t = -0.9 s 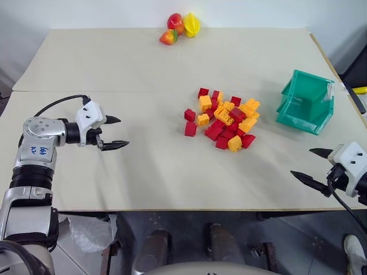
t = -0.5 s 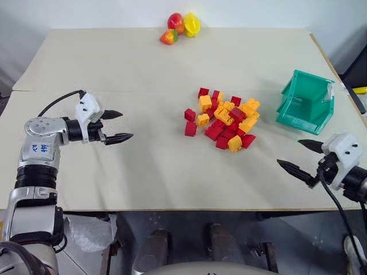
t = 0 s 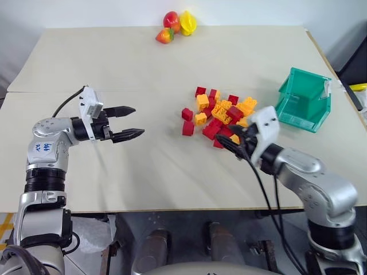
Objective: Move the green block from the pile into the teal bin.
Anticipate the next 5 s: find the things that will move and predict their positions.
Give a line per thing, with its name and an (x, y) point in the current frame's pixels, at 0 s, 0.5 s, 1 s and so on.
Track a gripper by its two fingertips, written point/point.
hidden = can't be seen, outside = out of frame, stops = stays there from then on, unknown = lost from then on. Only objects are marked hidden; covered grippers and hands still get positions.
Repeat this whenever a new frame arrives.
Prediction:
green block: hidden hidden hidden (228, 112) (215, 117) (214, 118) (216, 117) (221, 113) (225, 110) (247, 104) (270, 101)
orange-yellow square block: (244, 123) (238, 119) (251, 152) (263, 186) (266, 185) stops
small yellow block: (250, 103) (242, 100) (253, 94) (263, 88) (265, 90) (267, 90) hidden hidden hidden hidden hidden
long yellow block: (245, 111) (239, 108) hidden hidden hidden (256, 104) stops
red square block: (235, 113) (228, 112) hidden hidden hidden (259, 117) stops
long yellow block: (221, 115) hidden hidden (215, 112) (206, 111) stops
yellow square block: (202, 102) (194, 100) (191, 100) (189, 100) (183, 96) stops
left gripper: (136, 110)/(144, 131) (145, 121)/(147, 143) (146, 121)/(149, 144) (147, 121)/(150, 144) (147, 122)/(151, 144) (146, 120)/(150, 143) (145, 119)/(149, 141) (144, 120)/(149, 142) (144, 121)/(149, 144) (160, 114)/(166, 137) (186, 102)/(194, 125)
right gripper: (228, 127)/(215, 136) (190, 111)/(184, 128) (207, 107)/(205, 123) (224, 102)/(226, 119) (222, 105)/(220, 118) (243, 111)/(237, 124) (243, 109)/(236, 124) (233, 104)/(227, 116) (223, 99)/(219, 109) (244, 89)/(239, 101) (270, 79)/(263, 92)

